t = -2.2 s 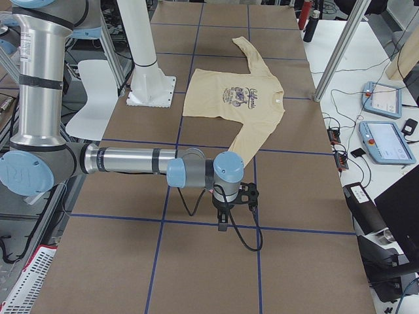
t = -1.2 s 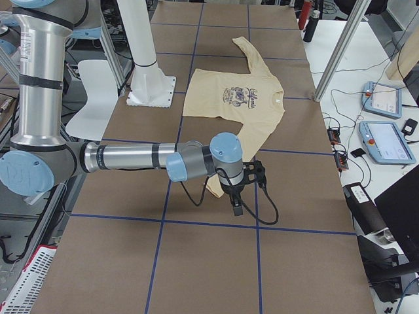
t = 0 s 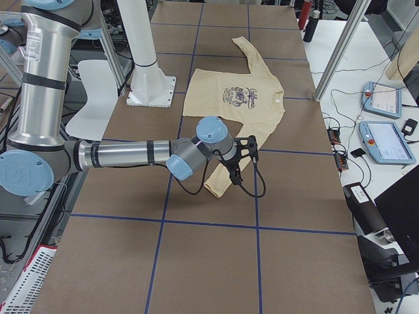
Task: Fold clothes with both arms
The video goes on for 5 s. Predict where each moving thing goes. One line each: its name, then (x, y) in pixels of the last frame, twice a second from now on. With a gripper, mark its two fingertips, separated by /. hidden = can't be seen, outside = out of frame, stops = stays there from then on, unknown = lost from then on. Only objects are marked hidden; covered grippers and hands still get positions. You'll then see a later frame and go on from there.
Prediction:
robot's right gripper: (238, 160)/(240, 180) (224, 167)/(224, 186) (220, 180)/(219, 196) (221, 184)/(221, 196) (220, 187)/(219, 198) (219, 189)/(219, 199) (219, 193)/(219, 196) (220, 188)/(220, 188) (237, 148)/(237, 149) (262, 96)/(262, 96) (271, 64)/(271, 64)

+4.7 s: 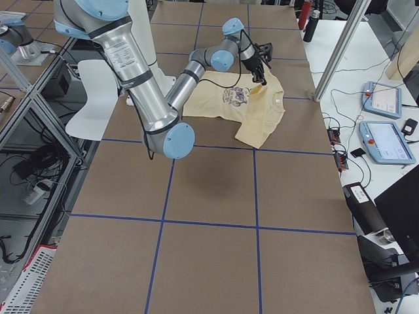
robot's left gripper: outside outside outside outside outside/(257, 0) (259, 17)/(253, 23) (249, 27)/(242, 33) (240, 33)/(234, 40) (238, 36)/(234, 42) (236, 38)/(232, 42) (234, 41)/(233, 42)
robot's right gripper: (265, 84)/(265, 85) (273, 58)/(273, 58) (270, 54)/(270, 54) (268, 43)/(266, 49) (272, 44)/(268, 54) (268, 68)/(267, 80) (262, 101)/(266, 114) (253, 131)/(259, 146) stops

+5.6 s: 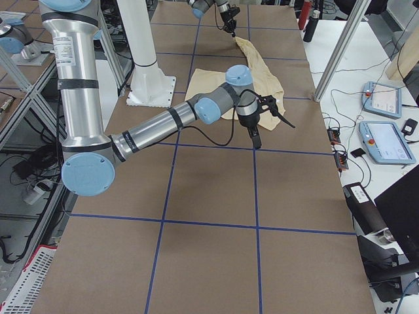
robot's left gripper: (234, 38)/(234, 38) (248, 34)/(248, 34) (260, 30)/(260, 30) (268, 44)/(268, 44) (265, 78)/(265, 78) (260, 95)/(260, 97) (257, 87)/(255, 95) (246, 64)/(240, 70) (233, 46)/(227, 52) (217, 48)/(214, 53) (205, 63)/(202, 68)
robot's right gripper: (252, 132)/(258, 148) (252, 132)/(258, 148) (253, 131)/(258, 147) (254, 129)/(259, 145) (255, 127)/(260, 143) (256, 127)/(260, 143) (256, 117)/(260, 132) (248, 97)/(248, 112) (223, 91)/(220, 105) (200, 96)/(196, 109) (197, 96)/(193, 109)

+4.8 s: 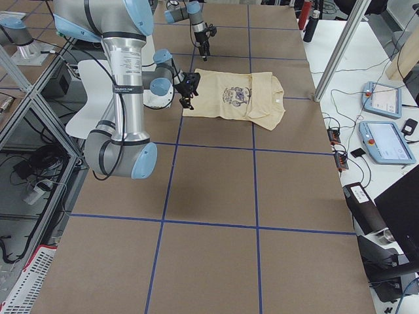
robot's left gripper: (209, 57)/(206, 62) (202, 68)/(200, 72) (201, 68)/(199, 72) (201, 68)/(199, 72) (200, 69)/(198, 73) (198, 70)/(197, 73) (197, 71)/(197, 71) stops
robot's right gripper: (197, 96)/(193, 109) (197, 96)/(193, 109) (197, 95)/(193, 108) (197, 95)/(193, 108) (197, 96)/(192, 109) (196, 96)/(192, 109) (195, 96)/(191, 109) (190, 104)/(186, 115) (186, 109)/(184, 115) (186, 111)/(184, 117) (186, 112)/(185, 116)

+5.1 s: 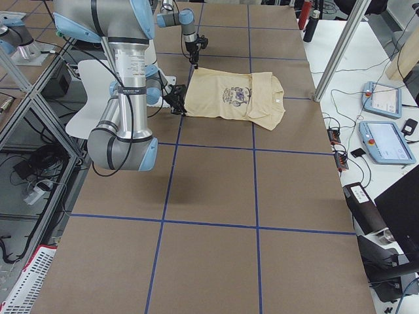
yellow long-sleeve printed shirt: (236, 97) (229, 93) (223, 89) (219, 88) (218, 90) (223, 89) (227, 90) (228, 92) stops
robot's left gripper: (197, 70)/(197, 70) (196, 69)/(196, 69) (189, 55)/(189, 55) (175, 38)/(175, 38) (189, 51)/(189, 51) (218, 49)/(218, 49) (234, 48)/(234, 48) (244, 64)/(244, 64) (246, 64)/(246, 66) (238, 54)/(234, 60) (218, 63)/(215, 69)
robot's right gripper: (186, 113)/(185, 116) (188, 111)/(188, 111) (186, 96)/(186, 96) (171, 81)/(171, 81) (187, 84)/(187, 84) (216, 86)/(216, 86) (235, 88)/(235, 88) (248, 101)/(248, 102) (252, 102)/(251, 107) (255, 97)/(254, 110) (255, 104)/(256, 117)

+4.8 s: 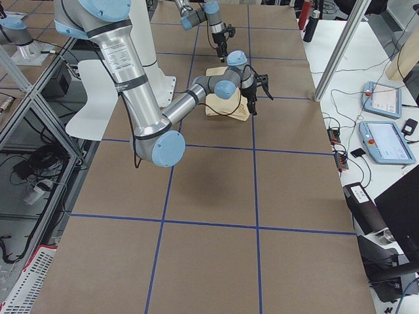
yellow long-sleeve printed shirt: (228, 94) (228, 94) (228, 94) (228, 94) (229, 92) (237, 85) (249, 79) (256, 75) stops
reacher stick with green handle: hidden hidden hidden hidden hidden hidden hidden hidden (2, 229) (30, 190) (51, 161)
robot's left gripper: (226, 58)/(223, 64) (213, 67)/(210, 73) (210, 70)/(208, 75) (209, 73)/(208, 76) (213, 70)/(213, 70) (242, 60)/(242, 60) (275, 60)/(275, 60) (285, 53)/(282, 59) (282, 47)/(276, 56) stops
robot's right gripper: (255, 102)/(255, 115) (255, 105)/(256, 118) (255, 105)/(256, 119) (255, 105)/(256, 119) (255, 105)/(256, 119) (255, 105)/(256, 119) (255, 105)/(256, 118) (254, 99)/(254, 112) (252, 85)/(249, 97) (246, 82)/(244, 89) (244, 87)/(243, 91)

